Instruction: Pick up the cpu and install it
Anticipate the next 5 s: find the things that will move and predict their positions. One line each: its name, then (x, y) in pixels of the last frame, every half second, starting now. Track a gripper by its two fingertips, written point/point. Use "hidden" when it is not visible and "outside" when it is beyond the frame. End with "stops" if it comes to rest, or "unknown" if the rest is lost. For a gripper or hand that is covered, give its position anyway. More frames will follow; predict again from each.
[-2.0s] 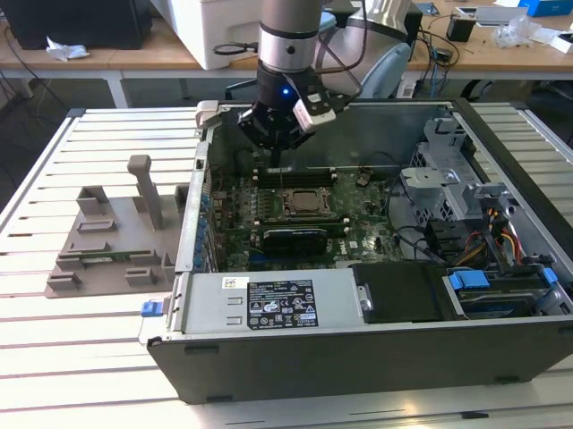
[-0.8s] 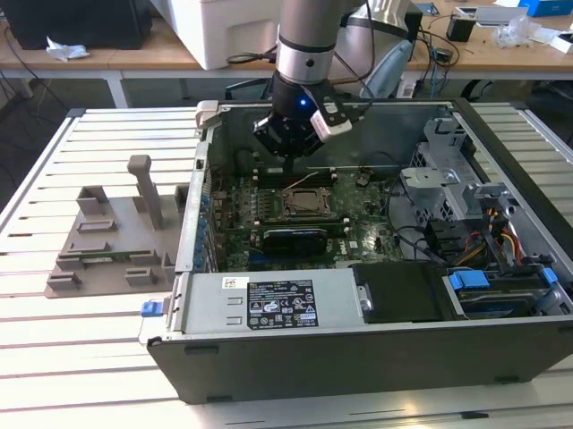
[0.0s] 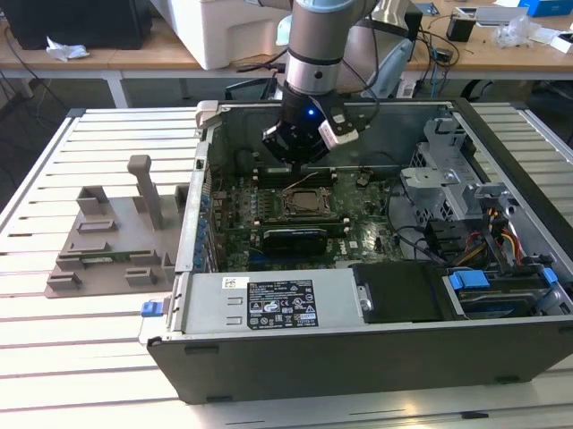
gripper: (294, 177)/(293, 177) (295, 179)/(295, 179) (300, 181)/(299, 181) (303, 184)/(302, 184) (306, 185)/(305, 185) (308, 185)/(308, 185) (308, 186)/(308, 186) (311, 185)/(311, 185) (312, 181)/(312, 181) (315, 192)/(314, 192) (316, 191)/(315, 191)

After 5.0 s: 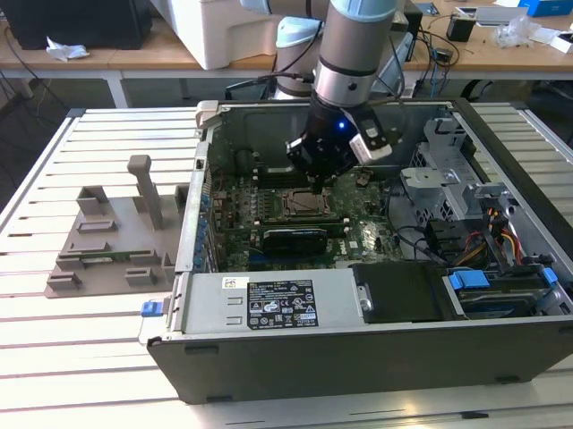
gripper: (316, 191)/(315, 191) (317, 176)/(317, 176) (317, 176)/(317, 176) (317, 176)/(317, 176) (319, 184)/(318, 184) (316, 195)/(315, 195) (303, 201)/(302, 201) (298, 208)/(298, 208) (290, 214)/(290, 214) (285, 217)/(285, 217) (281, 217)/(281, 217)

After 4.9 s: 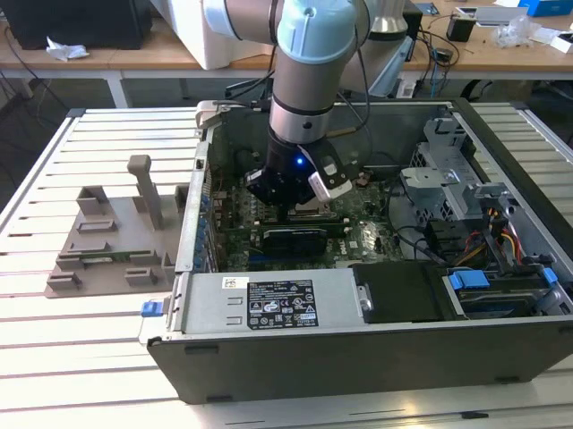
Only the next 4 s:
gripper: (282, 218)/(281, 218) (281, 217)/(281, 217) (281, 215)/(281, 215) (283, 207)/(283, 207) (299, 207)/(299, 207) (304, 198)/(303, 198) (304, 186)/(304, 186) (305, 172)/(305, 172) (306, 171)/(305, 171)

